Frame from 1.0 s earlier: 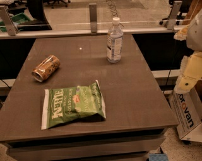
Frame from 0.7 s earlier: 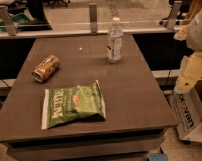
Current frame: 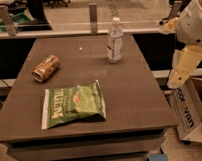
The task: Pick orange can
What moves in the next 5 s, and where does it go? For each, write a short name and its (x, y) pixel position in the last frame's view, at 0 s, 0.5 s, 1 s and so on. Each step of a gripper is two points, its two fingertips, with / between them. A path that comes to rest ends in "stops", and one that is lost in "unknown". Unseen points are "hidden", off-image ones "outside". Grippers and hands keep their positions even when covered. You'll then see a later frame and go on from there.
robot gripper: (160, 31)/(171, 87) (124, 33)/(144, 88) (92, 40)/(119, 93) (90, 39)/(117, 92) (74, 37)/(104, 86) (47, 39)/(82, 80) (27, 45)/(67, 78) (22, 52)/(61, 79) (21, 56)/(59, 78) (31, 61)/(59, 76) (39, 64)/(56, 74)

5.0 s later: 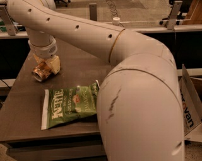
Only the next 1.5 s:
orange can: (46, 68) (48, 61) (58, 55) (68, 50)
robot gripper: (39, 64)/(56, 74) (41, 57)/(58, 67) (53, 49)/(68, 62) (64, 44)/(77, 59)

